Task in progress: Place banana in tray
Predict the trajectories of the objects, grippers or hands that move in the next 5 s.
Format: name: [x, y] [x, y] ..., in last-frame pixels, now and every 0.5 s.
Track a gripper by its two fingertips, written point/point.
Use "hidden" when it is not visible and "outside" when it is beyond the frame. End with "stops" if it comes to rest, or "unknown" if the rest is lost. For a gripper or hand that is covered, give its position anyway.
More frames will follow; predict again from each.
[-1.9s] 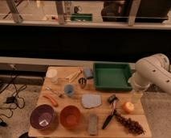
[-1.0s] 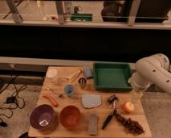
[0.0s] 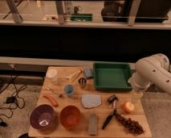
robot's right gripper: [134, 101]/[129, 82] [134, 101]/[129, 82] [134, 101]/[129, 82] [134, 101]/[129, 82] [134, 101]/[129, 82] [134, 101]/[129, 82] [134, 101]/[129, 82] [132, 102]/[126, 82] [130, 102]/[124, 82] [125, 100]/[118, 81] [117, 98]/[110, 79]

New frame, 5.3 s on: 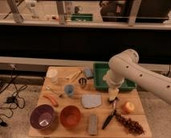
robot's right gripper: [111, 98]/[103, 79] [111, 98]/[103, 80] [103, 99]/[94, 81] [88, 94]/[79, 78] [88, 94]/[79, 78] [83, 89]/[76, 73] [80, 86]/[74, 70] [80, 86]/[74, 71] [73, 83]/[68, 68] [72, 81]/[67, 67] [72, 80]/[67, 67]

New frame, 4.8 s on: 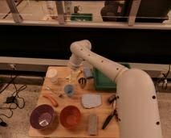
robot's right gripper: [72, 81]/[67, 67] [69, 79]/[64, 66] [70, 79]/[66, 66] [71, 79]/[67, 67] [71, 79]/[67, 67] [67, 80]/[63, 69] [70, 81]/[66, 70] [71, 81]/[68, 70] [72, 81]/[69, 70] [73, 82]/[69, 71] [72, 80]/[70, 74]

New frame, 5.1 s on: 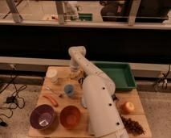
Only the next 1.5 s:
peeled banana: [75, 74] [75, 73] [75, 72] [74, 70]
robot's right gripper: [72, 79]/[70, 74] [71, 77]/[71, 76] [70, 75]/[70, 74] [72, 73]/[72, 72]

